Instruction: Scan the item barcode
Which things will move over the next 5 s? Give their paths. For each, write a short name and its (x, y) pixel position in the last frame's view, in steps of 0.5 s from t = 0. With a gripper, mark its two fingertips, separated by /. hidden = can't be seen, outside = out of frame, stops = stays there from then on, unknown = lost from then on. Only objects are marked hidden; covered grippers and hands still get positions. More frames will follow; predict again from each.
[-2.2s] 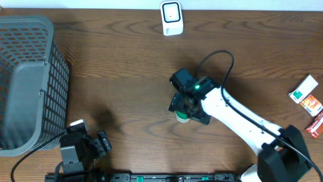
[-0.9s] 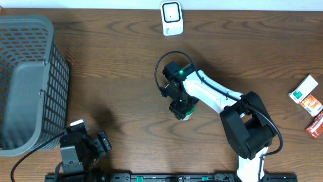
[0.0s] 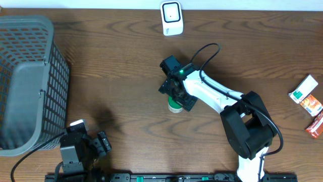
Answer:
white bottle with green cap: (175, 104) (177, 104) (177, 104) (177, 104) (177, 104) (177, 104) (177, 104) (177, 105) (177, 106) (173, 105) (166, 92)
robot's right gripper: (166, 93)/(184, 106) (166, 99)/(190, 95) (169, 107)/(189, 95) (167, 110)/(185, 97) (168, 109)/(183, 98) (169, 108)/(184, 98) (167, 109)/(183, 98) (169, 110)/(183, 102) (173, 112)/(186, 105) (165, 113)/(180, 110) (156, 102)/(170, 100)

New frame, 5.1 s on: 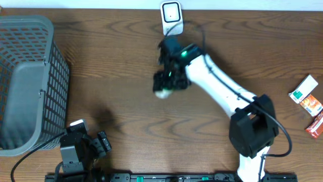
white bottle with green cap: (165, 89) hidden (171, 13) (175, 8) (204, 19) (279, 61) (280, 81) (284, 82) (288, 83) stops
white and green box: (303, 89) (303, 89) (303, 89) (303, 89) (303, 89) (303, 89) (303, 89) (305, 91) (308, 93) stops
small orange packet: (311, 105) (311, 105) (311, 105) (311, 105) (311, 105) (311, 105) (314, 104) hidden hidden (317, 109) (317, 109)
robot's right gripper: (155, 89)/(169, 88) (163, 30)/(176, 28) (163, 14)/(176, 11) (166, 15)/(180, 11) (202, 22)/(218, 20) (271, 59)/(286, 65) (273, 77)/(295, 87) (290, 52)/(311, 67) (264, 62)/(298, 64) (275, 119)/(317, 123) (300, 99)/outside

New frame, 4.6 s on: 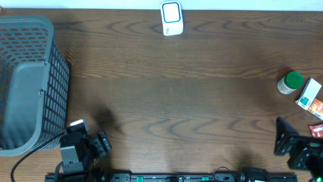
robot's left gripper: (82, 141)/(103, 133) (82, 141)/(103, 133) (82, 141)/(103, 133) (82, 141)/(103, 133) (82, 141)/(103, 133) (82, 141)/(103, 133) (81, 141)/(103, 133) (81, 101)/(104, 99) (88, 104)/(110, 103) stops
robot's right gripper: (283, 114)/outside (297, 106)/outside (255, 98)/(292, 97) (243, 98)/(274, 97) (236, 102)/(264, 102) stops

